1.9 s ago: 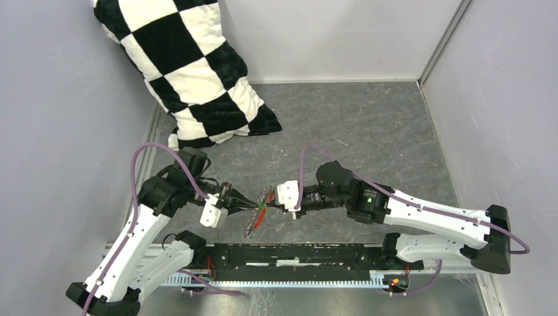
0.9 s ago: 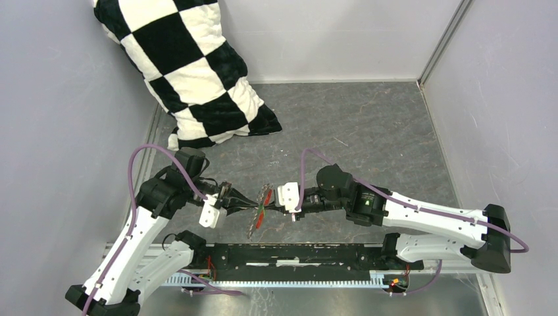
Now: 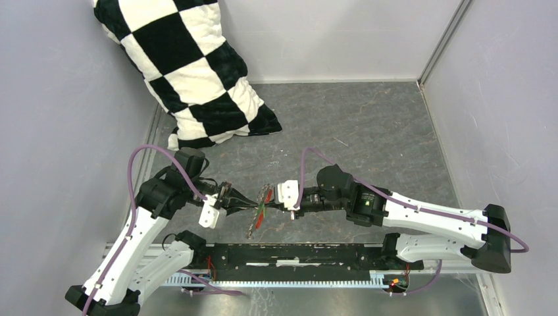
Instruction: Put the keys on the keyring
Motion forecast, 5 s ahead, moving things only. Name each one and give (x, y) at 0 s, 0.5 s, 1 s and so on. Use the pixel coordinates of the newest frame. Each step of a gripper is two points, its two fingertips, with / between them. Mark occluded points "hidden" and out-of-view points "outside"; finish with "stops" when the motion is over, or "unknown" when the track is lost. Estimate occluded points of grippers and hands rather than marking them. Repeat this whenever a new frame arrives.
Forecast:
key with green tag: (263, 209) (262, 208) (262, 208) (263, 207) (263, 206) (262, 207) (263, 207) (263, 207) (265, 211) (274, 228) (285, 257)
robot's right gripper: (265, 205)/(265, 205) (265, 204)/(265, 204) (264, 205)/(264, 205) (264, 205)/(264, 205) (263, 205)/(263, 205) (263, 206)/(263, 206) (263, 206)/(263, 206) (263, 206)/(263, 206) (262, 207)/(262, 207) (253, 207)/(253, 207) (283, 225)/(283, 211)

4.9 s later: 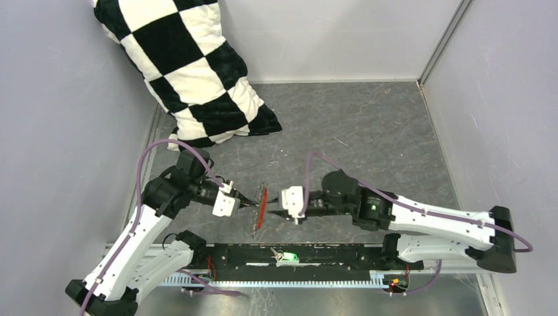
metal keyring holder with red handle: (261, 210) (260, 210) (251, 210) (247, 213) (248, 214) (248, 214) stops
key with green tag: (285, 257) (285, 257) (284, 257) hidden hidden (292, 230) (290, 230) (290, 229) (290, 227) (288, 227) hidden
robot's left gripper: (257, 205)/(257, 205) (256, 204)/(256, 204) (248, 206)/(248, 206) (245, 208)/(245, 208) (245, 209)/(245, 209) (245, 209)/(245, 209) (246, 210)/(246, 210) (248, 211)/(248, 211) stops
robot's right gripper: (268, 211)/(267, 203) (292, 254)/(289, 240) (281, 262)/(278, 253) (279, 257)/(278, 249) (277, 253)/(277, 253) (284, 225)/(284, 225) (286, 228)/(286, 219) (293, 228)/(292, 218) stops

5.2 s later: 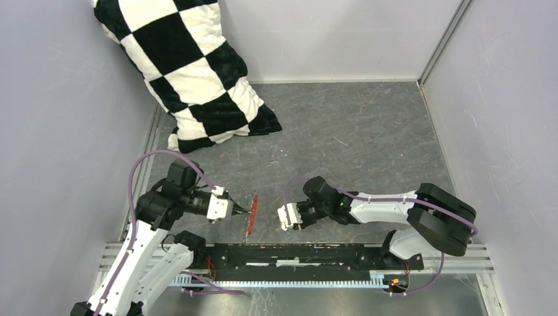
key with green tag: hidden hidden hidden (289, 224) (285, 218) (275, 220) (266, 222) stops
robot's right gripper: (291, 223)/(289, 216) (290, 226)/(288, 220) (287, 224)/(286, 223) (282, 220)/(282, 220) (282, 214)/(282, 214) (271, 215)/(271, 215) (262, 216)/(262, 216) stops

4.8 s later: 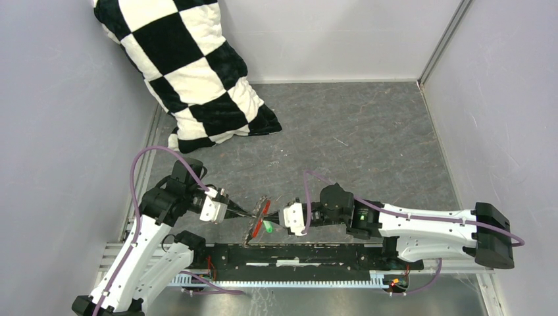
metal keyring holder with red handle: (258, 220) (257, 221) (257, 220) (257, 219) (256, 220) (253, 224) (251, 227) (247, 229) (245, 232) stops
key with green tag: (267, 225) (265, 225) (263, 225) (262, 225) (261, 225) (260, 227) (258, 229) (255, 230) (253, 231) stops
robot's left gripper: (254, 216)/(254, 216) (254, 215)/(254, 215) (254, 215)/(254, 215) (254, 213)/(254, 213) (254, 213)/(254, 213) (252, 217)/(252, 217) (250, 221)/(250, 221) (248, 222)/(248, 222) stops
robot's right gripper: (262, 218)/(262, 218) (260, 218)/(260, 218) (259, 219)/(259, 219) (258, 218)/(258, 218) (256, 217)/(256, 217) (254, 220)/(254, 220) (251, 224)/(251, 224) (247, 226)/(247, 226) stops

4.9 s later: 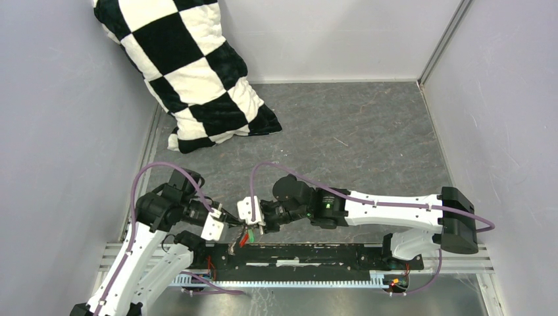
metal keyring holder with red handle: (242, 235) (248, 227) (253, 222) (247, 227) (257, 238) (261, 241) stops
key with green tag: (250, 234) (254, 229) (256, 225) (253, 229) (252, 226) (282, 227) (305, 211) hidden hidden hidden hidden
robot's left gripper: (245, 224)/(245, 224) (248, 219)/(248, 219) (251, 214)/(251, 214) (252, 211)/(251, 215) (253, 211)/(252, 214) (257, 208)/(254, 220) (268, 225)/(263, 234) (260, 183)/(258, 199) (234, 167)/(243, 186) (226, 162)/(239, 180) (224, 163)/(238, 181)
robot's right gripper: (244, 227)/(244, 227) (247, 223)/(247, 223) (250, 218)/(250, 218) (248, 222)/(248, 222) (245, 221)/(245, 221) (277, 224)/(277, 224) (303, 210)/(303, 210) (292, 218)/(297, 204) (277, 240)/(277, 228) (270, 237)/(271, 227) (272, 238)/(273, 228)

